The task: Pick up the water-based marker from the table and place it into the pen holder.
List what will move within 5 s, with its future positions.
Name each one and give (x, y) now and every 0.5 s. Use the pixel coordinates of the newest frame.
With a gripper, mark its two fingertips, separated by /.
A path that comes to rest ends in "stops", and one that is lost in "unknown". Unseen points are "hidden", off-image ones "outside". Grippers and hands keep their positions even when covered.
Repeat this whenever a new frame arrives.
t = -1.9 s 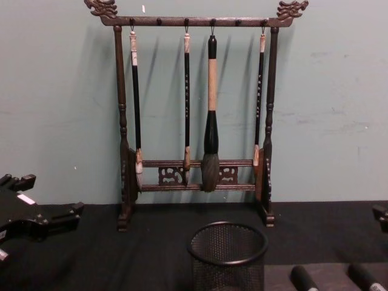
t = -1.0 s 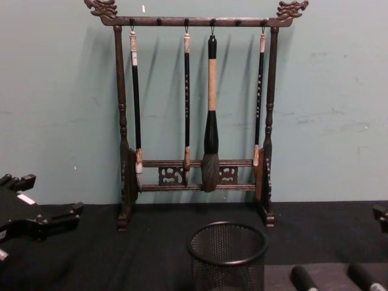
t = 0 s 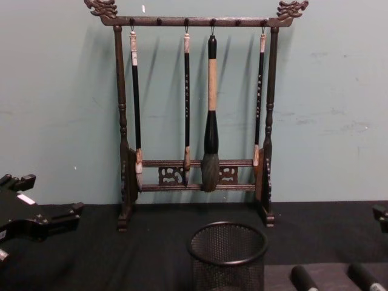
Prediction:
robot's right gripper: (379, 211)/outside (379, 211)/outside (387, 215)/outside (385, 229)/outside (361, 259)/outside (350, 278)/outside (349, 282)/outside (351, 290)/outside (351, 290)/outside (356, 286)/(384, 271) (367, 281)/(377, 276)

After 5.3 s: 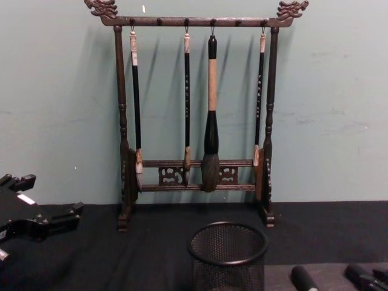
black-capped silver marker: (368, 281) (369, 267) (369, 244) (363, 226) (353, 211) (329, 206) (291, 200) (249, 194) (233, 192) (216, 190) (214, 239)
robot's right gripper: (367, 281)/(377, 276) (364, 263)/(374, 259) (364, 242)/(374, 239) (358, 215)/(367, 210) (335, 192)/(344, 188) (302, 183)/(311, 178) (263, 175)/(272, 169) (221, 170)/(231, 165) (194, 167)/(204, 161) (188, 168)/(198, 162) (180, 171)/(205, 157)

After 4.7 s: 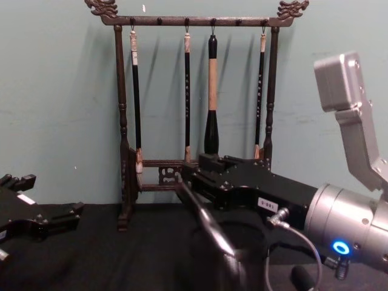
black-capped silver marker: (212, 230) (215, 246) (216, 255) stops
robot's right gripper: (186, 168)/(200, 161) (176, 173)/(209, 155) (174, 176)/(213, 154) (197, 172)/(237, 151) (235, 169)/(278, 151) (274, 181)/(319, 165) (290, 210)/(335, 194) (288, 248)/(333, 229) (288, 271)/(331, 252) (286, 284)/(328, 266) (287, 290)/(329, 271)

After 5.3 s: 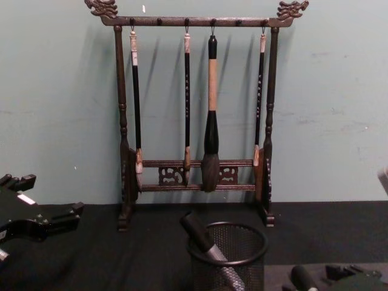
black-capped silver marker: (306, 283) (306, 283) (306, 283) (306, 283) (305, 283) (301, 283) (309, 276) (318, 261) (316, 242) (304, 222) (277, 206)
robot's right gripper: outside/(329, 271) outside/(329, 273) outside/(327, 275) outside/(323, 277) (302, 290)/(315, 282) (303, 289)/(314, 283) (301, 273)/(312, 268) (296, 245)/(307, 240) (292, 221)/(302, 216) (275, 198)/(286, 193) (247, 176)/(258, 171)

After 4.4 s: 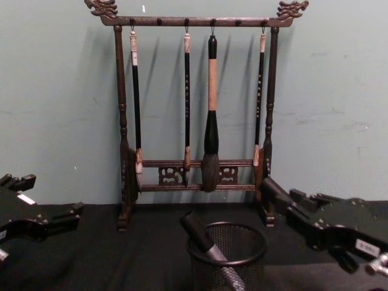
black-capped silver marker: (309, 226) (282, 209) (256, 192) (235, 188) (218, 193) (217, 216) (216, 239) (215, 257) stops
robot's right gripper: (282, 204)/(292, 199) (253, 179)/(264, 174) (229, 165)/(240, 160) (207, 165)/(218, 160) (192, 173)/(203, 167) (186, 176)/(197, 171) (183, 177)/(199, 169) (173, 183)/(209, 164) (170, 185)/(212, 163) (191, 180)/(234, 160) (229, 180)/(273, 163)

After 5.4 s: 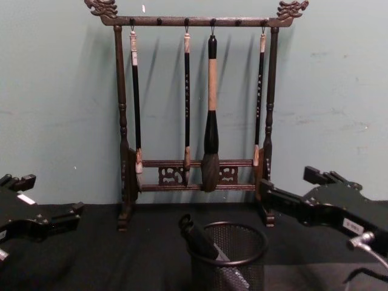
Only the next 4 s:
robot's right gripper: (262, 186)/(306, 172) (286, 207)/(330, 192) (289, 219)/(332, 204) stops

